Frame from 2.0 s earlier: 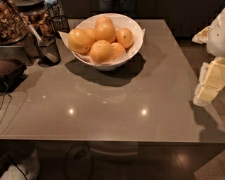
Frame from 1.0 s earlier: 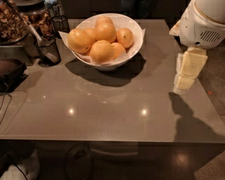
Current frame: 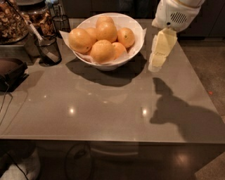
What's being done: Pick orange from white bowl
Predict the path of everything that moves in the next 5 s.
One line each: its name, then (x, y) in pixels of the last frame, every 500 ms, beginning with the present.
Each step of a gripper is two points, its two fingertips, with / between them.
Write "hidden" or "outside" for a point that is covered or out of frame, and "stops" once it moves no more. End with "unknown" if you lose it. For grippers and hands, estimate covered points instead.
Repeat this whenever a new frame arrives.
robot gripper: (154, 69)/(153, 24) (148, 63)/(149, 18) (139, 57)/(144, 15) (126, 47)/(134, 9) (121, 44)/(130, 8) (114, 39)/(125, 7) (107, 31)/(116, 4) (105, 29)/(112, 5) (104, 29)/(111, 6) (103, 31)/(110, 8) (103, 33)/(109, 11)

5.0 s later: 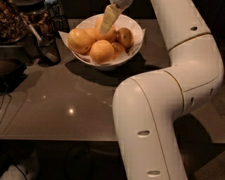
orange: (105, 32) (105, 32) (106, 32) (106, 33) (106, 33) (106, 33) (106, 33) (105, 31) (103, 24) (103, 18) (106, 14)
robot gripper: (103, 33)/(109, 11) (102, 35)/(108, 14) (102, 37)/(108, 17) (101, 40)/(107, 19) (101, 41)/(107, 23) (101, 40)/(107, 25) (101, 40)/(107, 25) (100, 38)/(106, 23) (98, 33)/(105, 17) (98, 28)/(105, 11) (101, 24)/(108, 8)

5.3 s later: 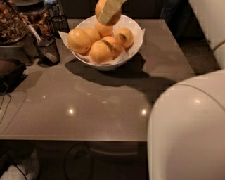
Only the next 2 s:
orange: (108, 12) (108, 18) (109, 19) (118, 19) (121, 32)
robot gripper: (102, 22)/(110, 6) (102, 28)/(109, 11) (103, 30)/(110, 12) (109, 32)/(118, 11) (111, 46)/(120, 22)

